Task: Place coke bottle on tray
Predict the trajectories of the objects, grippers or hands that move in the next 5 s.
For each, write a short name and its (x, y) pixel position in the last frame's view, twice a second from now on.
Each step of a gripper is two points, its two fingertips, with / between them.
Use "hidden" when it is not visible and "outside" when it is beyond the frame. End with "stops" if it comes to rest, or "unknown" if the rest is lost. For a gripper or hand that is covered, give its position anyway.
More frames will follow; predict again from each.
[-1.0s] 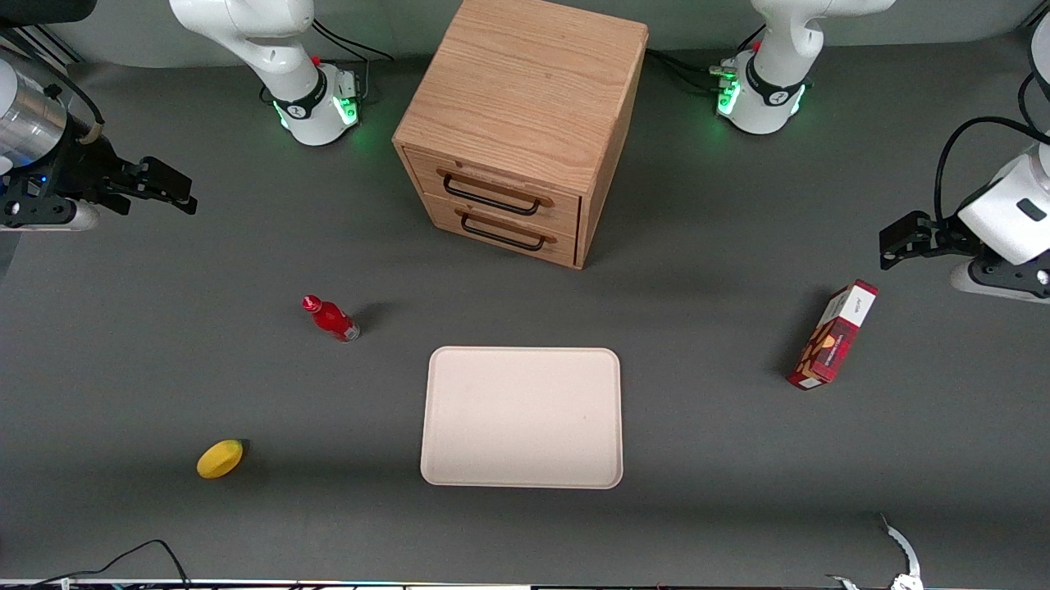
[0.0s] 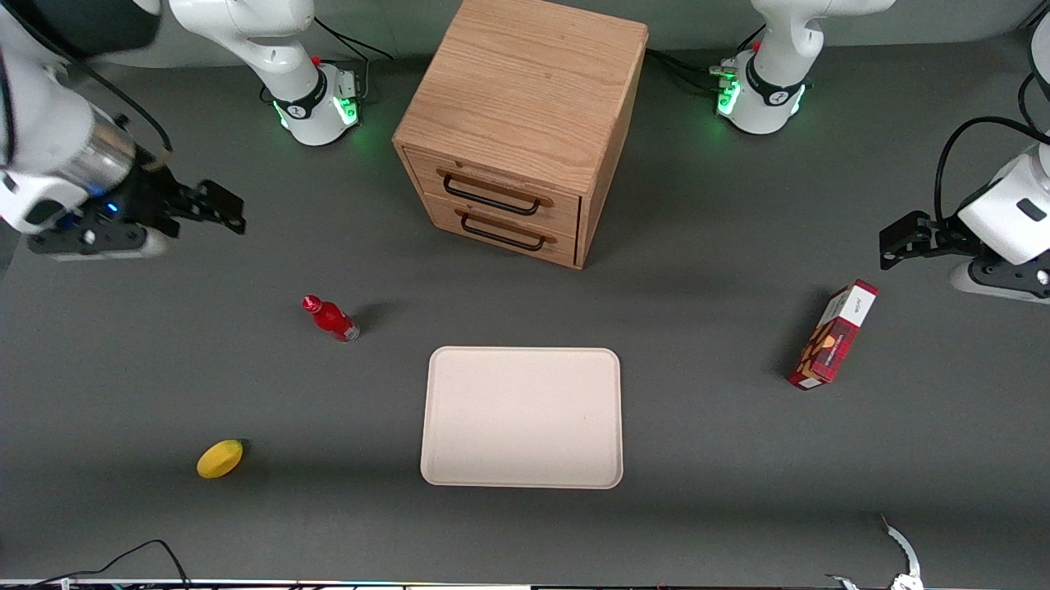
red coke bottle: (331, 320) (331, 320) (331, 320) (331, 320) (331, 320) (334, 319) (336, 318) (404, 387) (430, 439) (441, 447) (441, 458)
gripper: (184, 235)/(245, 232) (284, 311)/(332, 313) (292, 311)/(338, 312) (294, 306)/(326, 307) (304, 310)/(320, 310) (275, 299)/(293, 299) (268, 279)/(289, 278) (381, 374)/(399, 379) (406, 422)/(422, 428) (418, 429)/(435, 435) (404, 417)/(451, 436)

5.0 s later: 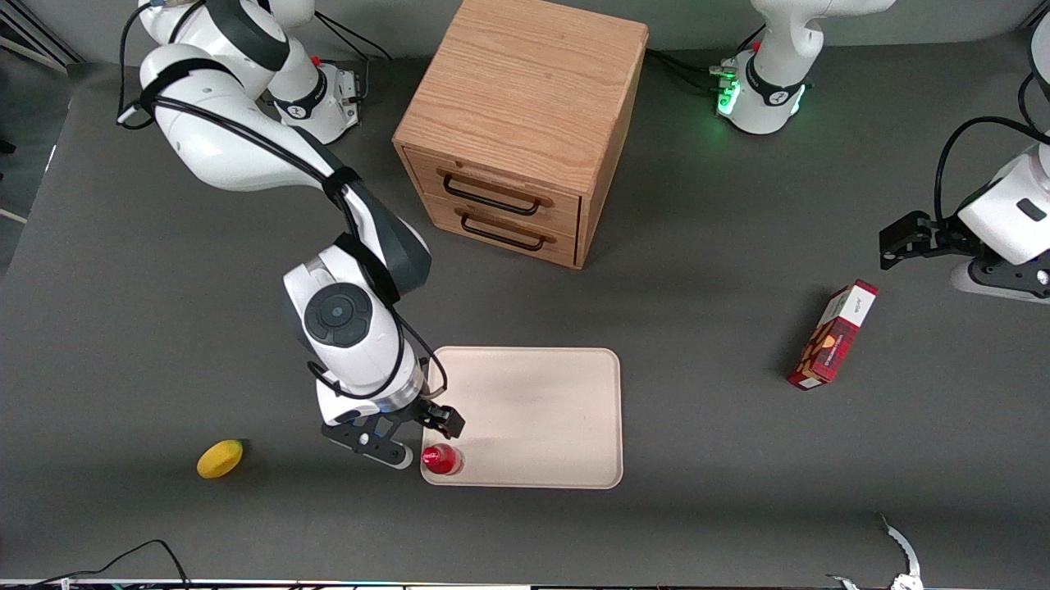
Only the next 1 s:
gripper: (403, 415)/(450, 434) (300, 306)/(366, 317) (101, 198)/(173, 200)

